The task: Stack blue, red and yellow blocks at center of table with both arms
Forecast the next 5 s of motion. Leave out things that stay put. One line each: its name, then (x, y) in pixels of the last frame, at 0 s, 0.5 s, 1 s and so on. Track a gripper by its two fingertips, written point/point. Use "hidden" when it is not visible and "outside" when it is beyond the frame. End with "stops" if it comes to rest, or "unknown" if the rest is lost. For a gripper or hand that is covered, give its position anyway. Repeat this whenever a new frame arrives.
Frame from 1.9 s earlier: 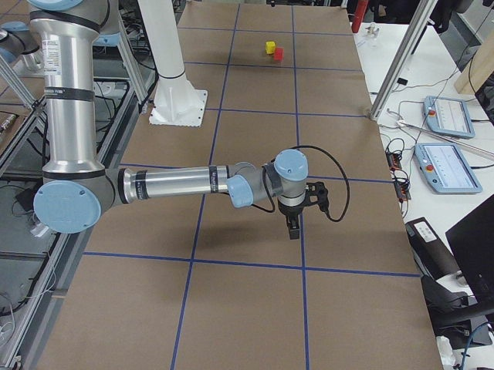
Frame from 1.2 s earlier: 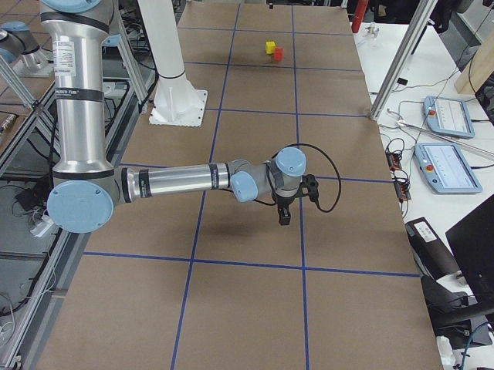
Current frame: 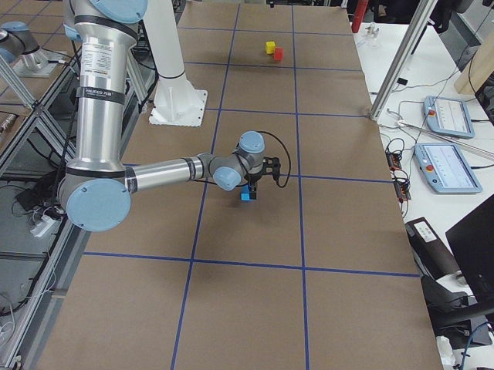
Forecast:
blue block: (246, 194) (246, 194) (267, 165) (284, 136) (285, 119) (284, 108) (283, 108) (283, 109) (282, 109) hidden hidden
robot's left gripper: (274, 1)/(272, 7) (273, 1)/(272, 6) (273, 0)/(272, 6) (273, 1)/(272, 6) (273, 1)/(272, 7) (273, 1)/(272, 7) (273, 1)/(272, 7) (273, 4)/(272, 10) (286, 17)/(285, 25) (288, 34)/(285, 42) (284, 42)/(281, 49)
robot's right gripper: (252, 178)/(253, 197) (249, 185)/(249, 198) (260, 170)/(260, 180) (290, 127)/(289, 136) (289, 105)/(288, 113) (286, 102)/(285, 109) (283, 104)/(283, 111) (282, 100)/(282, 111) (285, 94)/(284, 108) (282, 109)/(281, 124) (282, 111)/(281, 126)

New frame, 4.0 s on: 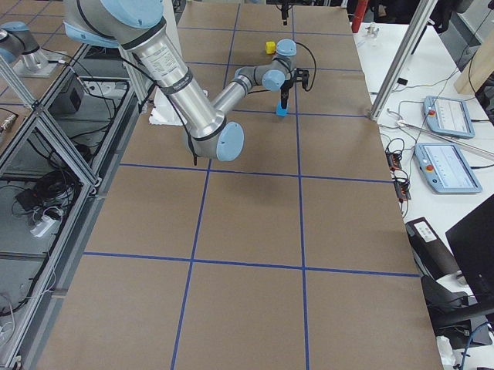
red block: hidden hidden (278, 54) (278, 54) (278, 54) (279, 56) (283, 64) (286, 72) (287, 86) (286, 95) (284, 97)
robot's left gripper: (287, 18)/(285, 25) (287, 35)/(285, 43) (284, 42)/(281, 50) (283, 44)/(280, 52) (279, 48)/(277, 56) (278, 51)/(276, 56) (283, 53)/(283, 57) (286, 67)/(286, 72) (287, 85)/(286, 91) (286, 91)/(285, 98) (284, 93)/(282, 100)
robot's right gripper: (285, 94)/(284, 109) (282, 109)/(281, 124) (282, 111)/(281, 126) (282, 111)/(281, 126) (282, 112)/(281, 127) (283, 115)/(281, 131) (286, 132)/(284, 149) (286, 162)/(287, 181) (285, 172)/(287, 191) stops

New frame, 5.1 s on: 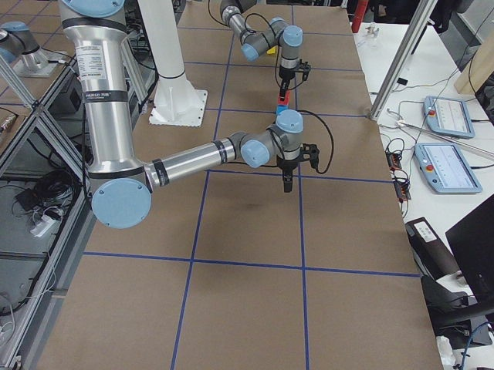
robot's left gripper: (284, 94)/(281, 100) (283, 96)/(281, 102) (286, 97)/(283, 103) (285, 97)/(283, 103) (285, 97)/(282, 103) (284, 97)/(282, 103) (283, 96)/(280, 104) (284, 90)/(280, 100) (281, 58)/(277, 67) (276, 32)/(273, 40) (274, 33)/(274, 41)

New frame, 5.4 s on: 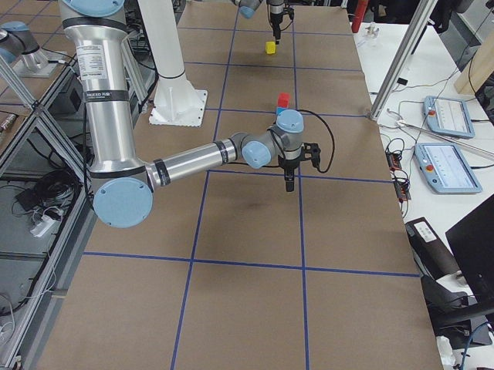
yellow block: (270, 48) (269, 48) (269, 49) (268, 49) (280, 57) (285, 68) (284, 80) (284, 91) stops
robot's left gripper: (274, 36)/(276, 44) (273, 39)/(275, 46) (270, 42)/(272, 50) (266, 47)/(267, 52) (280, 52)/(282, 56) (286, 74)/(286, 80) (283, 88)/(282, 94) stops

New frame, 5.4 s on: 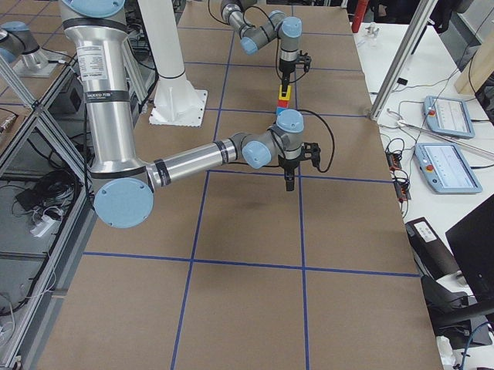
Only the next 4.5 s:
robot's left gripper: (285, 85)/(283, 96) (281, 61)/(279, 71) (283, 24)/(279, 33) outside/(282, 7) outside outside outside outside outside outside
robot's right gripper: (288, 171)/(289, 189) (288, 172)/(289, 191) (294, 175)/(294, 195) (295, 183)/(296, 205) (299, 186)/(300, 209) (301, 187)/(303, 211) (299, 191)/(301, 215) (296, 195)/(298, 219) (295, 198)/(296, 223) (294, 198)/(295, 222)

